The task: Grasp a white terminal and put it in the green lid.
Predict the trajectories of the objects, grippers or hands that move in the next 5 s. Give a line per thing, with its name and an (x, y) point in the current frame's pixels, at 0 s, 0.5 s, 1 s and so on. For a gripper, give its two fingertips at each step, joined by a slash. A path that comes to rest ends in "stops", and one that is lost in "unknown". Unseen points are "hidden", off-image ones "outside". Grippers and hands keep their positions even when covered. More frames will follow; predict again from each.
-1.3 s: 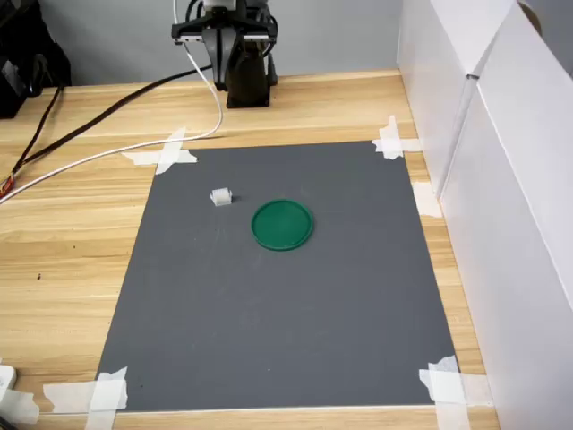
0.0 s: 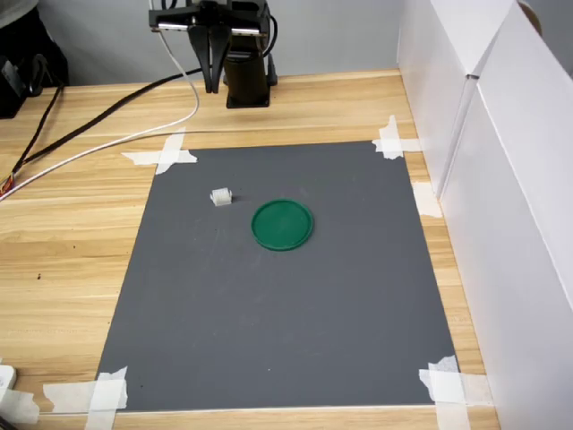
white terminal: (221, 197) (221, 197) (221, 197) (221, 197) (221, 197) (221, 197) (221, 197) (221, 197) (221, 197) (241, 183) (261, 169)
gripper: (215, 95)/(215, 95) (202, 114)/(202, 114) (216, 123)/(216, 123) (219, 135)/(217, 137) (218, 136)/(187, 158) (217, 130)/(202, 160) (222, 157)/(210, 191) (226, 178)/(215, 211) (230, 186)/(220, 210) (225, 194)/(222, 199) (247, 168)/(243, 172)

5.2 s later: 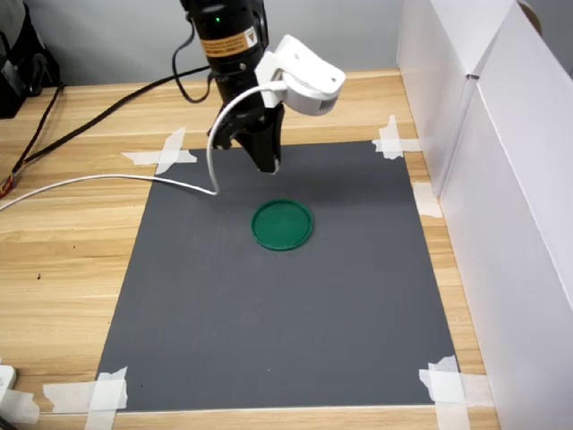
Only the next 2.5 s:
white terminal: (269, 164) (277, 199) (278, 211) (281, 222) (282, 228) (282, 228)
gripper: (270, 163)/(266, 168) (278, 197)/(275, 202) (280, 209)/(277, 215) (288, 200)/(272, 224) (302, 172)/(286, 184) (281, 26)/(281, 26)

